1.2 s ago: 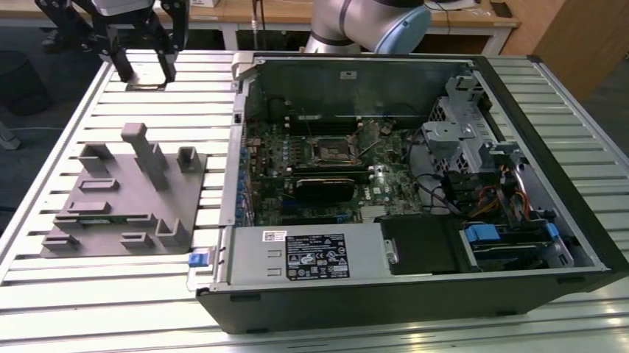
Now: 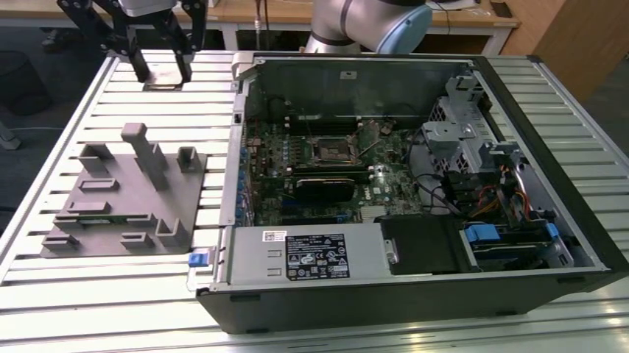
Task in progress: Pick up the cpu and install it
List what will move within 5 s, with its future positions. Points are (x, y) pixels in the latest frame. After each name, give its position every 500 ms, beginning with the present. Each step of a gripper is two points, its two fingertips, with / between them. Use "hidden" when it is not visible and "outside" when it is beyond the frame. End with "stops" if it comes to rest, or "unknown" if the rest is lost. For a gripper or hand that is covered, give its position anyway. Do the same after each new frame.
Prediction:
silver square CPU chip: (164, 76) (172, 76) (180, 76) (188, 76) (197, 76) (201, 76) (206, 76) (211, 76) (216, 76) (221, 76) (225, 76)
gripper: (191, 93)/(156, 93) (201, 93)/(166, 93) (207, 93)/(172, 93) (214, 93)/(179, 93) (221, 93)/(186, 93) (226, 93)/(192, 93) (231, 93)/(196, 93) (235, 93)/(201, 93) (240, 93)/(205, 93) (244, 93)/(209, 93) (248, 93)/(214, 93)

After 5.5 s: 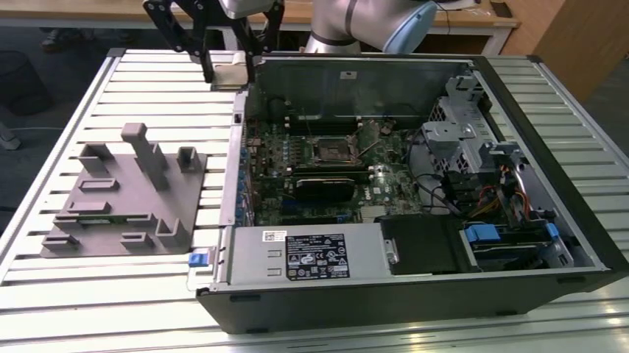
silver square CPU chip: (230, 76) (233, 76) (238, 76) (243, 76) (250, 76) (262, 76) (274, 76) (287, 76) (301, 75) (314, 74) (328, 73)
gripper: (252, 92)/(218, 93) (255, 92)/(221, 93) (259, 92)/(225, 93) (263, 92)/(229, 93) (270, 92)/(236, 93) (281, 92)/(247, 92) (294, 92)/(260, 92) (305, 92)/(272, 92) (317, 91)/(284, 91) (329, 88)/(296, 88) (343, 87)/(310, 87)

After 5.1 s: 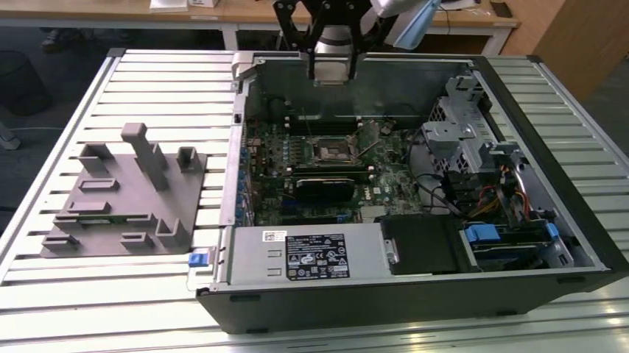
silver square CPU chip: (331, 73) (337, 72) (343, 72) (349, 72) (355, 72) (358, 72) (358, 73) stops
gripper: (345, 87)/(313, 87) (358, 85)/(326, 86) (368, 85)/(336, 85) (370, 85)/(338, 85) (370, 86)/(338, 85) (370, 87)/(338, 85) (371, 89)/(339, 85) (371, 91)/(339, 85) (371, 92)/(340, 85) stops

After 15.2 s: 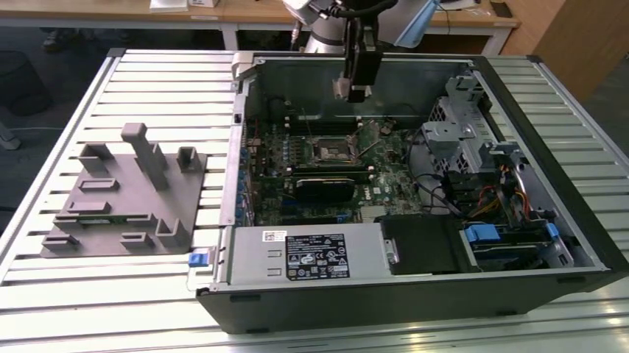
silver square CPU chip: (353, 85) (352, 88) (352, 90) (351, 93) (350, 95) (350, 98) (350, 101) (349, 103) (349, 105) stops
gripper: (353, 111)/(350, 91) (352, 113)/(349, 93) (352, 115)/(348, 96) (351, 117)/(348, 97) (351, 119)/(347, 100) (350, 122)/(347, 102) (350, 124)/(347, 104) (349, 126)/(346, 106) (349, 127)/(346, 108) stops

